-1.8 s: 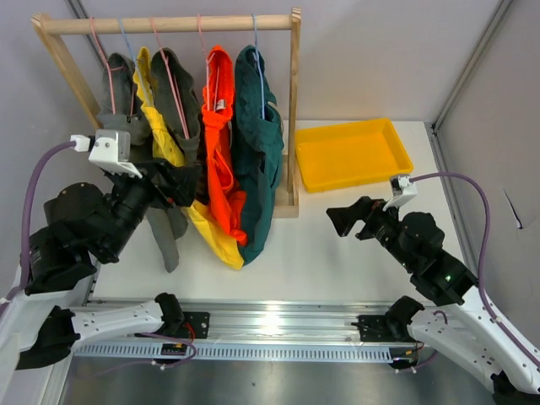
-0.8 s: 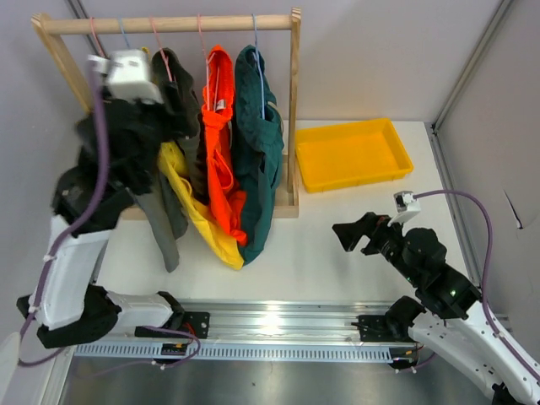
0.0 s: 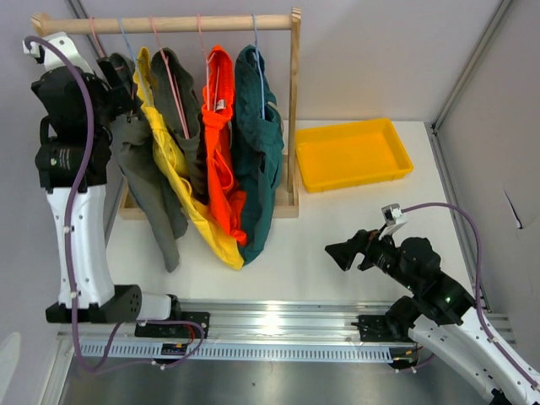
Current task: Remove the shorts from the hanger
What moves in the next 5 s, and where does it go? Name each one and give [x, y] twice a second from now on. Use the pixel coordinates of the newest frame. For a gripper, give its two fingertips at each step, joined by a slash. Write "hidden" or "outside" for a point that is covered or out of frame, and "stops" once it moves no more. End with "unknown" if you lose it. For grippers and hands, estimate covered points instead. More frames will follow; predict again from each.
grey shorts: [148, 165] [148, 165] [149, 165] [139, 161] [128, 159] [126, 162] [122, 162] [126, 175] [140, 195] [153, 205] [176, 227]
pink wire hanger: [115, 78] [115, 78] hidden hidden [81, 78] [83, 92] [84, 100] [83, 118] [93, 148] [108, 170] [119, 198]
blue wire hanger: [139, 78] [139, 78] [139, 78] [138, 83] [137, 89] stops
pink wire hanger: [173, 84] [173, 84] [173, 84] [171, 91] [170, 96] stops
robot's left gripper: [78, 103]/[116, 88] [97, 90]/[123, 80] [116, 88]/[117, 88] [111, 85]/[111, 85] [82, 77]/[82, 77] [92, 92]/[92, 92] [88, 104]/[88, 104] [88, 107]/[88, 107] [94, 129]/[94, 129] [109, 147]/[109, 147] [129, 195]/[129, 195]
robot's right gripper: [326, 247]/[347, 240] [324, 248]/[345, 241] [323, 248]/[344, 242] [322, 248]/[344, 242] [304, 214]/[327, 205] [173, 255]/[199, 221] [126, 242]/[157, 212] [142, 244]/[142, 244] [188, 294]/[188, 294] [163, 255]/[163, 255] [181, 228]/[181, 228]

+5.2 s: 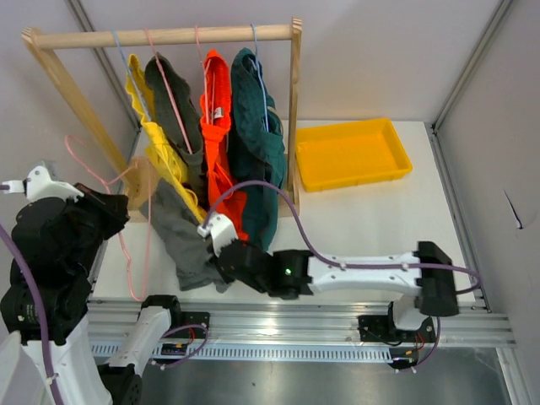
grey shorts: [187, 238] [348, 220] [359, 121] [357, 108] [341, 147] stops
pink wire hanger: [125, 213] [123, 203] [118, 194] [115, 190] [100, 167] [106, 108] [104, 100] [106, 109] [113, 101] stops
robot's left gripper: [124, 196]/[124, 196] [117, 189]/[117, 189] [115, 179]/[115, 179] [115, 177]/[115, 177] [95, 154]/[95, 154] [103, 91]/[103, 91] [107, 84]/[107, 84] [111, 100]/[111, 100] [93, 108]/[122, 95] [105, 93]/[130, 86] [130, 95]/[148, 90]
robot's right gripper: [214, 257]/[214, 257] [312, 162]/[312, 162] [368, 48]/[368, 48] [370, 54]/[370, 54] [329, 148]/[352, 155] [293, 211]/[315, 209] [294, 234]/[316, 231] stops

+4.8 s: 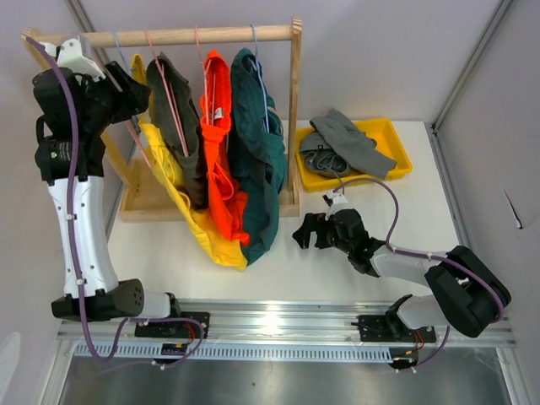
yellow shorts: [179, 181] [177, 180] [175, 179] [161, 159] [155, 159] [150, 157] [165, 182] [180, 207] [184, 212] [189, 217] [195, 222]
dark olive shorts: [180, 129] [180, 129] [180, 129] [183, 129] [182, 132] [182, 134] [183, 136] [184, 137] [186, 136] [189, 150] [192, 174]
orange shorts: [221, 151] [221, 151] [221, 151] [221, 151] [221, 151] [221, 151] [222, 151] [222, 149] [223, 143] [222, 138] [220, 136]
pink wire hanger: [115, 100] [114, 100] [112, 101] [105, 104] [104, 103] [103, 103] [104, 103] [105, 102] stops
blue wire hanger: [137, 89] [133, 90] [129, 91] [109, 86] [108, 100] [107, 110] [116, 129] [131, 160] [149, 205] [159, 236] [155, 234]
pink wire hanger: [170, 96] [169, 97] [169, 98] [173, 97] [172, 96] [172, 96] [174, 97] [176, 99] stops
robot's left gripper: [127, 96]/[149, 89] [136, 97]/[147, 93] [143, 99]/[143, 99] [120, 86]/[120, 86] [126, 100]/[126, 100] [126, 114]/[126, 114] [120, 116]/[120, 116] [128, 139]/[128, 139] [133, 187]/[133, 187] [165, 234]/[165, 234] [164, 228]/[164, 228]
robot's right gripper: [294, 234]/[316, 230] [295, 234]/[317, 230] [294, 235]/[316, 230] [235, 196]/[264, 175] [142, 241]/[172, 211] [137, 231]/[156, 214] [171, 267]/[171, 267] [182, 270]/[182, 270] [188, 209]/[188, 209] [195, 201]/[195, 201] [209, 207]/[209, 207]

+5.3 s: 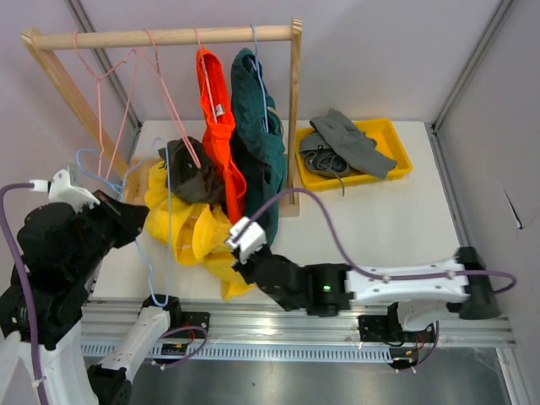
yellow shorts: [196, 228] [319, 214] [366, 136] [354, 120] [340, 152] [341, 152] stops
dark olive shorts: [192, 177] [194, 194] [194, 199] stops
pink wire hanger: [110, 101] [108, 101] [108, 101] [108, 101] [108, 101] hidden [107, 91] [109, 91] stops
blue wire hanger: [143, 211] [150, 152] [154, 123] [150, 114] [141, 89] [142, 84] [147, 91] [145, 91] [146, 90] [149, 87] [150, 86]
pink wire hanger: [172, 103] [180, 103] [171, 103] [170, 103] [168, 101] [171, 97] [173, 91] [176, 91] stops
pink wire hanger: [208, 86] [208, 86] [208, 86] [208, 86] [208, 86] [209, 83] [209, 78] stops
robot's left gripper: [147, 207]/[147, 207] [153, 148]/[153, 148] [158, 122]/[158, 122] [155, 116]/[155, 116] [145, 84]/[145, 84] [152, 80]/[152, 80] [152, 101]/[158, 99] [144, 120]/[170, 111] [118, 123]/[154, 113] [115, 179]/[151, 170] [116, 196]/[151, 186]
robot's right gripper: [234, 244]/[234, 244] [330, 111]/[330, 111] [396, 29]/[396, 29] [388, 40]/[388, 40] [329, 123]/[350, 129] [343, 148]/[363, 157] [351, 153]/[377, 157] [338, 164]/[366, 158] [215, 203]/[241, 174] [152, 234]/[176, 209] [185, 224]/[208, 208]

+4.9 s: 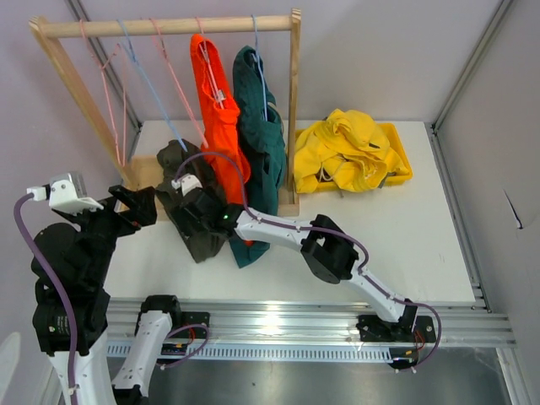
dark olive shorts: [192, 199] [190, 199] [190, 200] [204, 237] [244, 259] [302, 205] [360, 151] [367, 152] stops
orange shorts: [222, 137] [222, 139] [223, 142] [222, 145] stops
robot's left gripper: [116, 196]/[151, 186] [120, 196]/[154, 186] [120, 195]/[154, 185] [116, 197]/[151, 185] [118, 197]/[152, 186] [126, 198]/[159, 187] [133, 195]/[165, 185] [131, 193]/[163, 182] [130, 147]/[162, 143] [185, 94]/[210, 88] [201, 84]/[228, 78]
robot's right gripper: [185, 225]/[208, 209] [193, 221]/[196, 220] [196, 232]/[196, 232] [180, 241]/[180, 241] [240, 127]/[240, 127] outside [367, 67]/[367, 67] [347, 133]/[347, 133] [354, 117]/[382, 127] [390, 159]/[419, 166] [394, 184]/[424, 190]

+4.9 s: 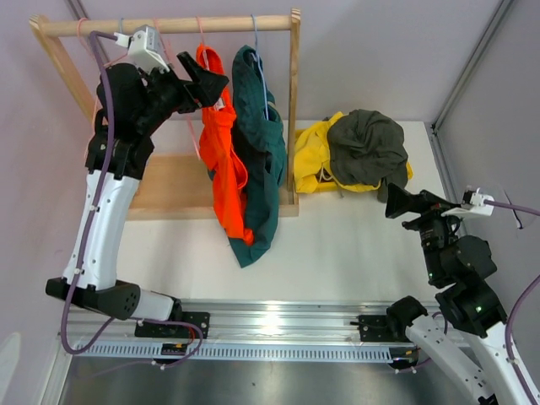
orange shorts: [222, 148] [222, 148] [221, 147] [216, 143] [213, 140] [209, 148] [201, 179] [221, 202] [224, 197] [334, 221] [401, 175]
pink wire hanger: [209, 78] [210, 78] [209, 76] [195, 70] [191, 74] [183, 85] [171, 109] [181, 150] [171, 187] [171, 194] [172, 195]
robot's left gripper: [200, 85]/[227, 79] [214, 81]/[236, 75] [217, 79]/[217, 79] [203, 68]/[203, 68] [202, 79]/[202, 79] [190, 80]/[190, 80] [175, 89]/[175, 89] [196, 133]/[196, 133] [179, 167]/[179, 167] [178, 178]/[178, 178] [180, 179]/[180, 179]
robot's right gripper: [392, 182]/[422, 189] [399, 193]/[430, 200] [398, 197]/[429, 203] [291, 179]/[321, 165] [197, 199]/[227, 176] [193, 189]/[193, 189] [196, 262]/[196, 262] [203, 187]/[203, 187] [232, 197]/[232, 197] [371, 171]/[371, 171] [393, 89]/[393, 89]

